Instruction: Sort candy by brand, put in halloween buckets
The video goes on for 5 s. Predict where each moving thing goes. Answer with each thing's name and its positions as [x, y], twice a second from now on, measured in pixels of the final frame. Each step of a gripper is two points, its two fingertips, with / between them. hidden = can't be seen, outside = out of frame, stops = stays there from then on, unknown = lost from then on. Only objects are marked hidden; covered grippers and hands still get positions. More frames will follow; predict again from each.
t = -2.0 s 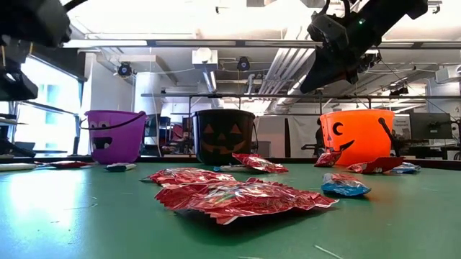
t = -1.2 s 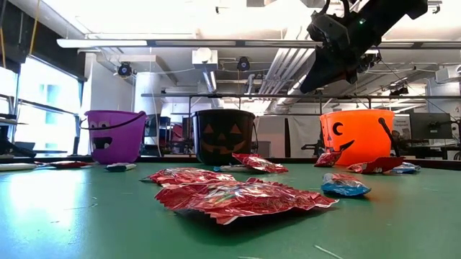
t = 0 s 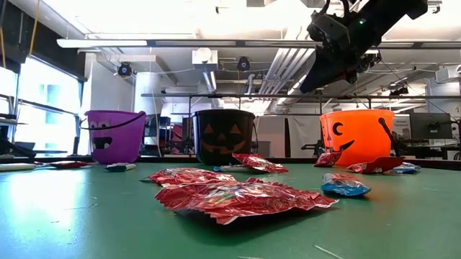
yellow candy packet: hidden hidden [149, 91] [210, 89] [234, 106] hidden hidden hidden hidden hidden hidden
robot's left gripper: outside outside [148, 93]/[148, 93] [211, 88]/[211, 88] [230, 108]/[230, 108] [225, 121]/[226, 121] [230, 118]/[234, 117] [247, 82]/[247, 82] [255, 67]/[255, 67] [256, 67]/[256, 66] [261, 62]/[261, 62]
robot's right gripper: [301, 92]/[301, 92] [301, 92]/[301, 92] [301, 92]/[301, 92] [298, 91]/[298, 91] [296, 90]/[296, 90] [296, 90]/[296, 90] [300, 94]/[301, 94] [339, 97]/[348, 103] [406, 148]/[428, 151] [404, 170]/[426, 174] [409, 169]/[413, 170]

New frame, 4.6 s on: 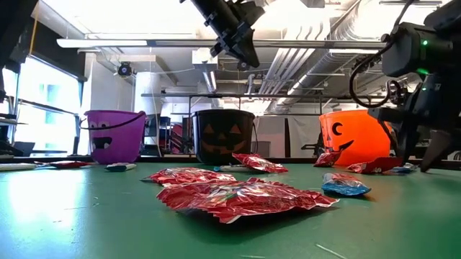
blue and white candy bar: [401, 169] [401, 169] [398, 168] [396, 168] [396, 168] [396, 168] [395, 167] [395, 166] [392, 165] [378, 147] [357, 120]
red candy packet: [375, 165] [375, 165] [370, 166] [364, 166] stops
robot's left gripper: [257, 65]/[257, 65] [264, 59]/[264, 59] [276, 53]/[276, 53] [288, 47]/[288, 47] [289, 46]/[289, 46] [281, 55]/[282, 55] [281, 55]/[281, 55] [281, 55]/[281, 55] [280, 56]/[280, 56] [276, 61]/[276, 60] [268, 38]/[268, 38]
robot's right gripper: [403, 169]/[423, 173] [410, 169]/[411, 169] [385, 148]/[385, 148] [372, 124]/[374, 125] [355, 152]/[376, 151] [353, 175]/[367, 172] [360, 170]/[361, 170] [367, 158]/[375, 158] [370, 172]/[383, 167] [373, 169]/[373, 169] [333, 121]/[333, 121]

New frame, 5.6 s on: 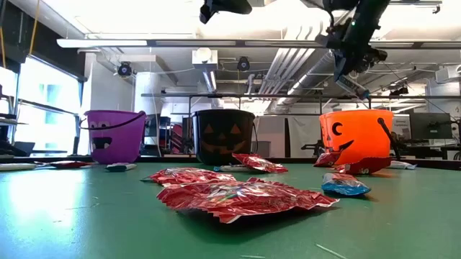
robot's left gripper: [250, 13]/[250, 13] [243, 24]/[243, 24] [237, 37]/[237, 37] [227, 46]/[227, 46] [205, 42]/[205, 42] [181, 64]/[181, 64] [136, 118]/[136, 118] [110, 145]/[123, 142] [109, 154]/[132, 148] [111, 172]/[135, 167] [108, 172]/[122, 170]
robot's right gripper: [335, 82]/[335, 82] [341, 117]/[341, 117] [348, 139]/[348, 139] [348, 135]/[356, 135] [344, 109]/[344, 109] [325, 55]/[325, 55] [298, 44]/[298, 44] [283, 55]/[283, 55] [279, 53]/[279, 53] stops

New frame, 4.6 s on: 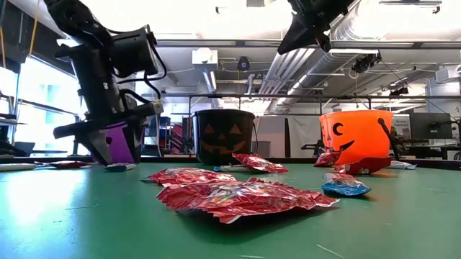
blue and white candy bar: [120, 167] [114, 166] [116, 158] [169, 106] [200, 45] [200, 35] [196, 36] [194, 58] [166, 155] [160, 175] [160, 175]
robot's left gripper: [111, 172]/[135, 167] [110, 170]/[120, 168] [118, 154]/[121, 154] [171, 102]/[171, 102] [196, 45]/[196, 45] [199, 32]/[199, 32] [200, 25]/[200, 25] [204, 26]/[204, 26] [203, 39]/[203, 39] [202, 44]/[202, 44] [202, 44]/[202, 44]
robot's right gripper: [279, 53]/[279, 53] [279, 53]/[279, 53] [279, 53]/[279, 53] [257, 35]/[260, 41] [215, 20]/[221, 40] [198, 21]/[204, 37] [196, 34]/[200, 40] [193, 25]/[199, 39] [199, 41]/[199, 42] [259, 77]/[259, 77] [273, 92]/[273, 92]

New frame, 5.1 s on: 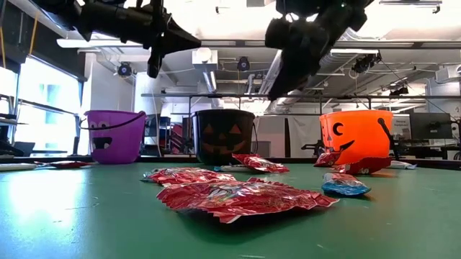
blue and white candy bar: hidden hidden hidden hidden [250, 162] [258, 157] [269, 167] [270, 168] [270, 168] [264, 162] [262, 141]
robot's left gripper: [202, 45]/[202, 45] [201, 46]/[201, 46] [201, 46]/[201, 46] [201, 46]/[201, 46] [201, 46]/[201, 46] [201, 47]/[201, 46] [200, 50]/[200, 50] [199, 53]/[199, 53] [198, 56]/[198, 56] stops
robot's right gripper: [269, 99]/[269, 100] [268, 139]/[267, 139] [272, 159]/[268, 158] [269, 176]/[266, 174] [268, 174]/[268, 174] [269, 133]/[269, 133] [280, 99]/[280, 100] [268, 143]/[271, 146] [275, 177]/[275, 176] [270, 163]/[271, 163] [270, 147]/[270, 147]

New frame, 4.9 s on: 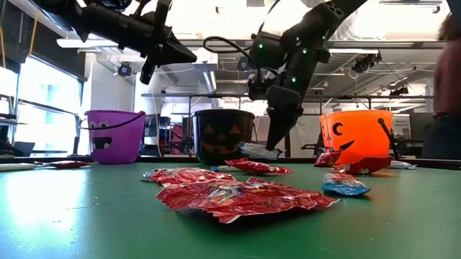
blue and white candy bar: [259, 150] [272, 104] [322, 87] hidden hidden hidden hidden hidden hidden hidden hidden
robot's left gripper: [197, 60]/[197, 60] [197, 61]/[197, 61] [196, 64]/[196, 64] [196, 64]/[196, 64] [196, 64]/[196, 64] [194, 68]/[194, 68] [193, 67]/[193, 67] [193, 69]/[193, 69] [192, 70]/[192, 70] [192, 70]/[192, 70] [189, 75]/[189, 75]
robot's right gripper: [269, 150]/[269, 150] [282, 103]/[282, 103] [329, 86]/[329, 86] [352, 112]/[352, 112] [359, 100]/[359, 100] [344, 66]/[344, 66] [358, 72]/[358, 73] [453, 71]/[458, 87] outside outside outside

